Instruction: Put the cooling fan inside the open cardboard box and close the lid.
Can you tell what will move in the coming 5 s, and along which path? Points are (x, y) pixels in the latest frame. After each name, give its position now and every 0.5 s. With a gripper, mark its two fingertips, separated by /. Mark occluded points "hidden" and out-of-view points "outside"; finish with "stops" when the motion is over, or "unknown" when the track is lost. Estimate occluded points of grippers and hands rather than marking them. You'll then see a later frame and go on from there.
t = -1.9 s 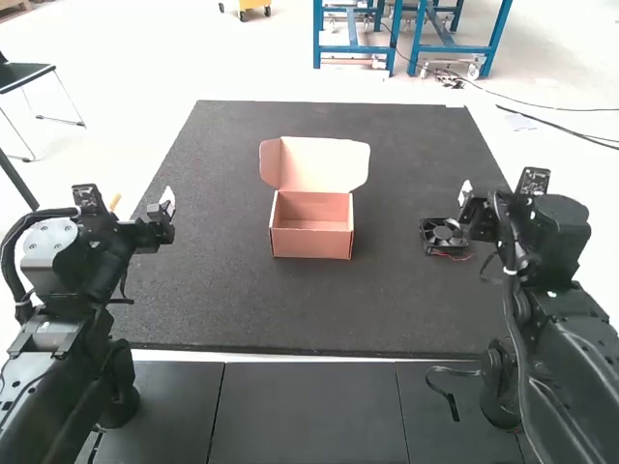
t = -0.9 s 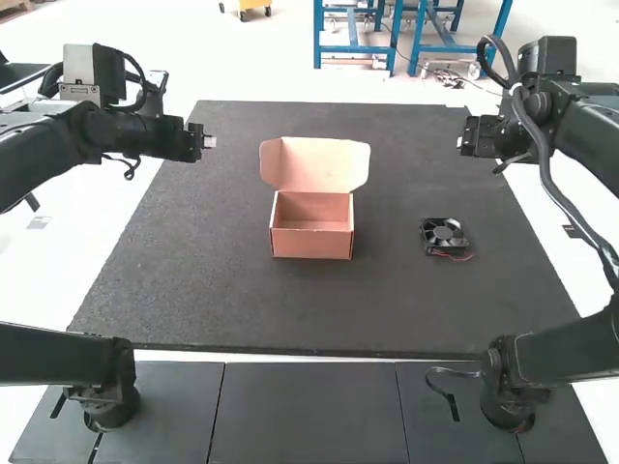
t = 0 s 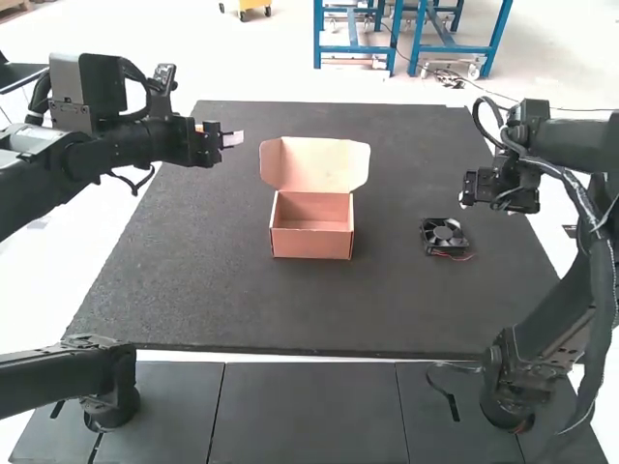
black cooling fan: (444, 237) (444, 237) (444, 237) (444, 237) (444, 237) (443, 237) (442, 237) (441, 237) (441, 205) (441, 165) (405, 136)
robot's left gripper: (201, 133)/(238, 135) (200, 132)/(237, 134) (200, 129)/(237, 132) (200, 128)/(237, 130) (200, 128)/(237, 130) (200, 126)/(237, 129) (199, 125)/(236, 127) (199, 126)/(236, 128) (197, 124)/(235, 126) (200, 158)/(237, 160) (199, 176)/(235, 181)
robot's right gripper: (465, 205)/(507, 208) (465, 215)/(505, 216) (468, 223)/(507, 224) (462, 231)/(499, 232) (461, 231)/(498, 233) (460, 237)/(493, 239) (460, 236)/(477, 237) (459, 237)/(459, 237) (453, 228)/(453, 228) (461, 171)/(461, 171) (423, 140)/(423, 140)

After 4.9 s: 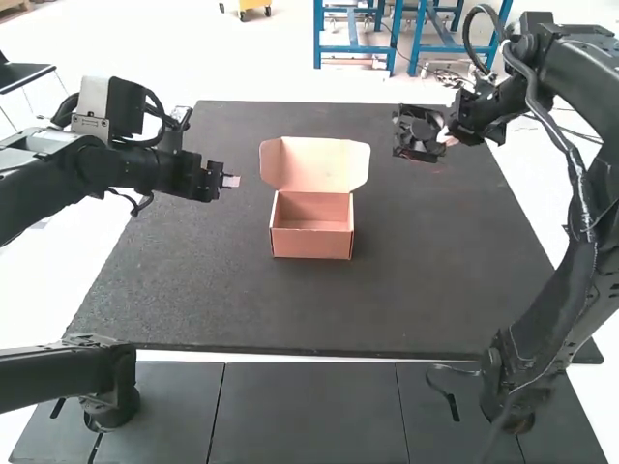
black cooling fan: (419, 133) (351, 144) (320, 174) (307, 180) (310, 184) (310, 193) (310, 202) (311, 209) (316, 210) (316, 217) (316, 223)
robot's left gripper: (199, 176)/(235, 180) (197, 174)/(234, 179) (189, 170)/(228, 177) (189, 166)/(228, 174) (189, 164)/(228, 171) (187, 160)/(226, 168) (187, 159)/(227, 167) (187, 159)/(227, 167) (185, 158)/(225, 166) stops
robot's right gripper: (440, 142)/(440, 142) (376, 151)/(376, 151) (343, 176)/(343, 176) (327, 183)/(327, 183) (331, 187)/(331, 187) (329, 198)/(329, 198) (329, 206)/(329, 206) (330, 211)/(330, 211) (336, 208)/(336, 208) (333, 213)/(338, 214) (323, 201)/(349, 203)

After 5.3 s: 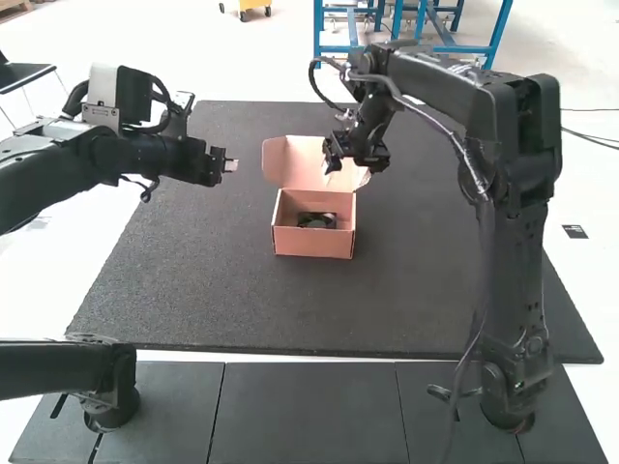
robot's left gripper: (194, 157)/(233, 163) (201, 153)/(239, 157) (204, 149)/(242, 152) (213, 166)/(249, 169) (217, 170)/(252, 172) (219, 164)/(254, 166) (220, 165)/(254, 167) (220, 163)/(255, 165) (222, 166)/(257, 168) (231, 162)/(265, 165) (235, 165)/(269, 168)
robot's right gripper: (327, 182)/(355, 181) (364, 151)/(392, 141) (360, 165)/(386, 156) (356, 164)/(382, 157) (355, 167)/(378, 161) (356, 163)/(374, 159) (355, 168)/(368, 165) (352, 152)/(363, 149) (357, 152)/(359, 152) stops

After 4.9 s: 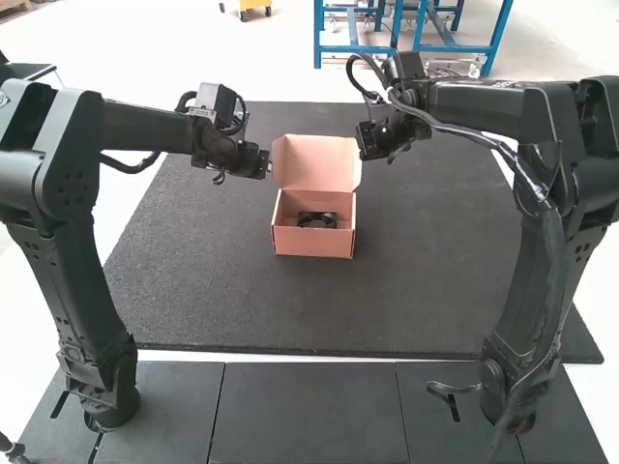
robot's left gripper: (233, 165)/(267, 168) (239, 168)/(273, 171) (238, 174)/(273, 177) (236, 168)/(271, 172) (239, 169)/(274, 173) (238, 165)/(274, 169) (236, 161)/(272, 165) (234, 158)/(270, 163) (208, 146)/(246, 151) (235, 124)/(272, 130) (252, 141)/(287, 149)
robot's right gripper: (359, 154)/(359, 154) (358, 156)/(358, 156) (358, 166)/(358, 166) (350, 171)/(350, 171) (353, 181)/(353, 181) (352, 189)/(352, 189) (355, 202)/(355, 202) (346, 208)/(362, 203) (346, 184)/(372, 177) (354, 174)/(382, 167) (355, 155)/(384, 149)

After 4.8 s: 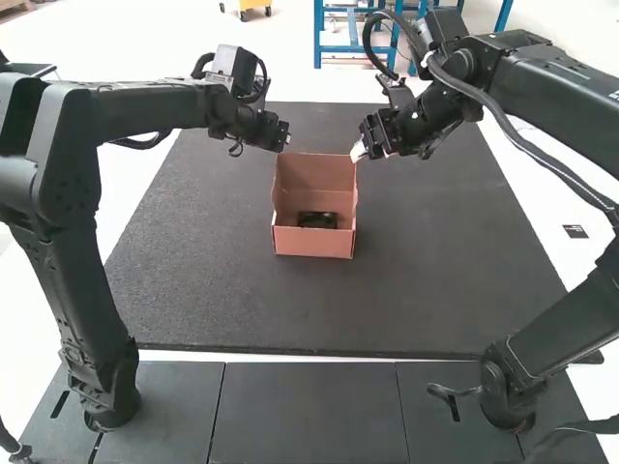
pink cardboard box: (314, 205) (314, 215) (314, 222) stops
robot's left gripper: (247, 132)/(284, 139) (251, 152)/(286, 160) (248, 185)/(282, 194) (252, 200)/(286, 209) (255, 196)/(289, 205) (224, 149)/(262, 151) (191, 152)/(231, 153) (166, 181)/(204, 181) (156, 196)/(197, 198) (152, 195)/(195, 202) (147, 193)/(194, 204)
robot's right gripper: (356, 159)/(384, 152) (355, 153)/(384, 147) (354, 152)/(383, 146) (354, 152)/(383, 146) (352, 151)/(381, 145) (358, 141)/(390, 137) (421, 136)/(458, 135) (429, 174)/(470, 173) (431, 194)/(473, 193) (436, 197)/(480, 195) (432, 221)/(476, 217)

